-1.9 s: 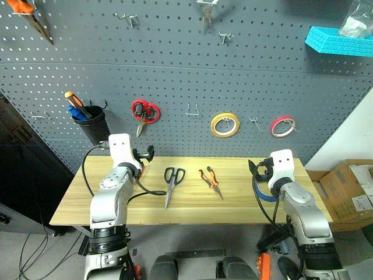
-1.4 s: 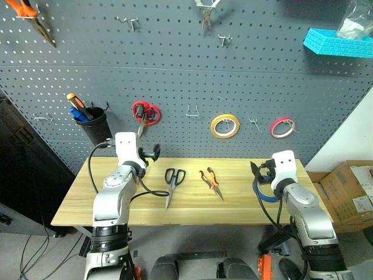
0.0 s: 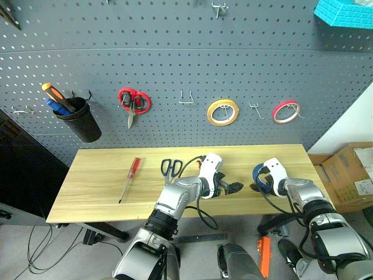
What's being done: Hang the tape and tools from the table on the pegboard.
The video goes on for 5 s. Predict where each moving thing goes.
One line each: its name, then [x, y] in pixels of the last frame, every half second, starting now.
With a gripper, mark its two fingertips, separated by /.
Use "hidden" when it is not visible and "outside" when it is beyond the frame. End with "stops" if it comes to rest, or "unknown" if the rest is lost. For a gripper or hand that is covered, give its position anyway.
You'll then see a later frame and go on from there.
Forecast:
blue tape roll: [266, 176] [264, 175] [263, 175] [262, 175] [263, 175] [264, 175] [266, 174] [270, 142] [260, 129] [251, 126] [250, 126]
orange-handled pliers: [210, 171] [208, 170] [207, 171] [207, 171] [208, 170] [209, 169] [208, 170] [206, 175] [206, 177] stops
blue-handled scissors: [169, 177] [168, 177] [167, 177] [166, 177] [167, 176] [167, 175] [167, 175] [166, 182] [166, 184] stops
red-handled screwdriver: [129, 179] [128, 179] [127, 180] [126, 181] [127, 179] [128, 178] [127, 179] [127, 186] [127, 188] stops
left gripper: [225, 174]/[244, 185] [227, 173]/[246, 184] [228, 167]/[247, 178] [229, 166]/[248, 176] [225, 178]/[244, 186] [222, 183]/[241, 189] [225, 171]/[245, 178] [213, 145]/[232, 153] [205, 132]/[225, 138] [204, 124]/[224, 129] [200, 130]/[220, 134]
right gripper: [249, 186]/[261, 171] [253, 180]/[262, 167] [259, 181]/[265, 167] [258, 182]/[265, 167] [250, 183]/[259, 167] [253, 181]/[259, 167] [258, 184]/[264, 176] [254, 156]/[261, 150] [244, 142]/[252, 138] [235, 139]/[247, 136] [230, 152]/[248, 148]

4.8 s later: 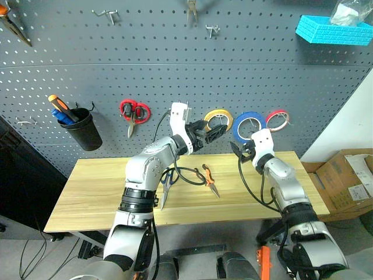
blue tape roll: [249, 127] [252, 124] [254, 119] [258, 114] [261, 112] [263, 112] [256, 115] [263, 125] [265, 129] stops
orange-handled pliers: [207, 179] [209, 176] [210, 173] [212, 168] [213, 167] [214, 166] [207, 145] [187, 42] [207, 72] [210, 97] [200, 101]
blue-handled scissors: [167, 185] [168, 182] [169, 177] [169, 172] [170, 171] [171, 170] [167, 176] [174, 178] [177, 178] stops
red-handled screwdriver: [129, 189] [130, 185] [130, 180] [130, 174] [129, 172] [130, 171] [126, 178] [135, 177] [140, 177] stops
left gripper: [207, 121]/[227, 126] [190, 146]/[210, 148] [172, 173]/[193, 172] [167, 181]/[188, 179] [172, 174]/[192, 172] [176, 166]/[196, 165] [157, 132]/[180, 132] [150, 116]/[173, 113] [156, 117]/[178, 114] [154, 118]/[177, 116] [152, 131]/[175, 131]
right gripper: [230, 142]/[251, 139] [223, 160]/[236, 151] [212, 174]/[215, 155] [208, 178]/[208, 155] [210, 175]/[211, 158] [214, 173]/[217, 166] [206, 156]/[214, 150] [182, 57]/[195, 55] [200, 82]/[208, 82] [202, 108]/[210, 107] [203, 120]/[224, 118]

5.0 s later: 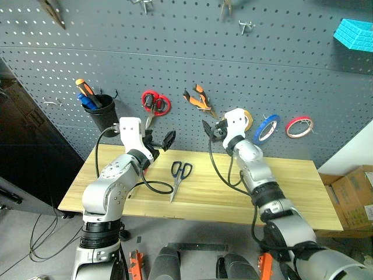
blue tape roll: [266, 129] [248, 117] [252, 108] [252, 106] [252, 107] [254, 114] [256, 121] [257, 127] stops
orange-handled pliers: [200, 101] [177, 95] [174, 84] [173, 82] [173, 82] [179, 89] [186, 96] [191, 102] stops
blue-handled scissors: [179, 178] [166, 177] [164, 171] [163, 170] [160, 165] [153, 140] [144, 128] [137, 119] [140, 120] [144, 121] [142, 117]
red-handled screwdriver: [141, 176] [125, 180] [122, 175] [121, 174] [120, 175] [123, 177] [129, 180] [135, 181] stops
left gripper: [152, 131]/[175, 131] [161, 170]/[180, 173] [156, 180]/[174, 183] [157, 178]/[165, 179] [156, 175]/[161, 175] [149, 154]/[154, 154] [142, 145]/[147, 145] [136, 136]/[141, 136] [136, 135]/[145, 134] [136, 134]/[149, 132] [128, 148]/[148, 147]
right gripper: [203, 120]/[224, 118] [199, 176]/[207, 150] [204, 195]/[207, 167] [205, 191]/[207, 163] [202, 180]/[207, 152] [190, 156]/[204, 130] [185, 146]/[200, 121] [182, 137]/[197, 113] [183, 137]/[198, 113] [185, 136]/[198, 114] [178, 153]/[197, 129]

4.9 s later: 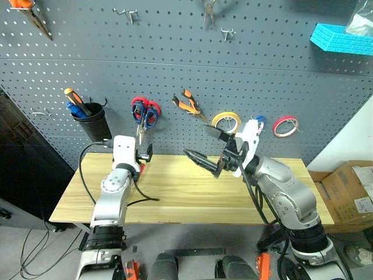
blue tape roll: [255, 129] [259, 118] [261, 106] [252, 101] [260, 107] [260, 121] [265, 128] [261, 129] stops
orange-handled pliers: [189, 106] [187, 93] [178, 78] [168, 75] [178, 78] [191, 93] [199, 99] [196, 101] stops
blue-handled scissors: [143, 120] [137, 108] [121, 96] [112, 96] [122, 95] [139, 106] [149, 109] [151, 113] stops
red-handled screwdriver: [135, 184] [131, 176] [121, 170] [121, 175] [120, 160] [64, 76] [72, 61] [77, 75] [61, 57] [65, 70] [65, 54]
left gripper: [132, 145]/[152, 143] [115, 162]/[136, 162] [121, 156]/[143, 158] [128, 155]/[136, 154] [124, 133]/[133, 133] [57, 40]/[67, 37] [60, 29]/[68, 26] [66, 46]/[75, 43] [48, 24]/[57, 22] [51, 40]/[60, 37] [50, 25]/[59, 22]
right gripper: [183, 149]/[203, 125] [160, 168]/[174, 143] [162, 163]/[176, 141] [167, 159]/[182, 138] [167, 146]/[186, 127] [159, 120]/[176, 102] [161, 108]/[181, 93] [164, 106]/[183, 92] [164, 106]/[183, 92] [163, 106]/[183, 92] [166, 109]/[185, 94]

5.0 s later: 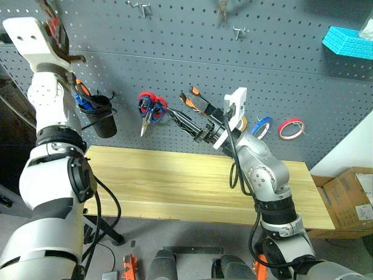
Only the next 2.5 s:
blue tape roll: [260, 129] [260, 129] [254, 127] stops
orange-handled pliers: [196, 103] [195, 102] [189, 101] [188, 100] stops
red-handled screwdriver: [65, 54] [77, 73] [86, 99] [82, 106] [88, 103] [90, 101]
left gripper: [50, 25]/[59, 22] [64, 44]/[73, 41] [76, 82]/[83, 79] [69, 88]/[78, 86] [68, 90]/[88, 85] [66, 92]/[91, 86]
right gripper: [166, 109]/[185, 94] [173, 111]/[192, 98] [175, 114]/[194, 99] [173, 121]/[191, 107] [170, 123]/[189, 108] [169, 124]/[188, 108]

